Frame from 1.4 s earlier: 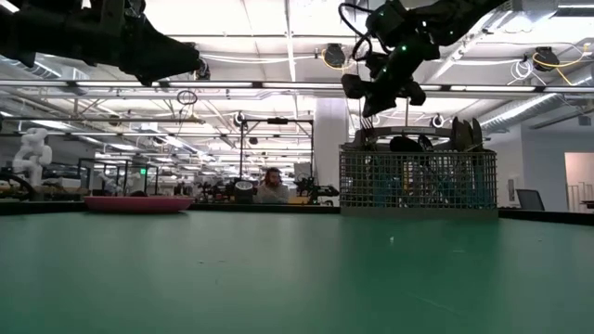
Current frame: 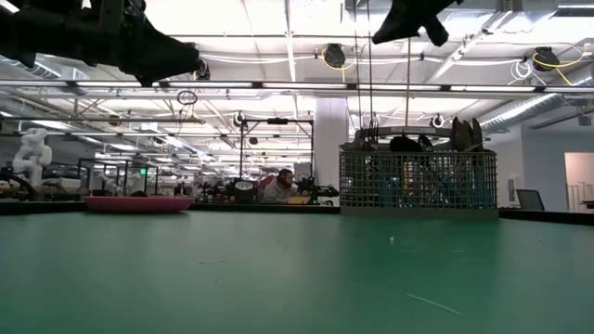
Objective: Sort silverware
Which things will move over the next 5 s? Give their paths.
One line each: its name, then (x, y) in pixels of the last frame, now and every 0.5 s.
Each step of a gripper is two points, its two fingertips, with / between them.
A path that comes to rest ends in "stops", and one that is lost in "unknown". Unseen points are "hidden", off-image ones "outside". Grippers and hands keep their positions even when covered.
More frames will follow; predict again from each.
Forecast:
robot's left gripper: (200, 64)/(198, 54) (200, 60)/(196, 48) (210, 59)/(206, 45) (194, 51)/(188, 35) (161, 41)/(153, 23) (150, 41)/(142, 23) (155, 59)/(147, 43) (160, 71)/(153, 56) (159, 92)/(152, 79) stops
robot's right gripper: (371, 43)/(371, 43) (373, 63)/(373, 63) (358, 65)/(358, 65) (367, 68)/(367, 68) (418, 84)/(418, 84) (447, 96)/(447, 96) (453, 102)/(453, 102) (460, 106)/(460, 106) (462, 118)/(462, 118) stops

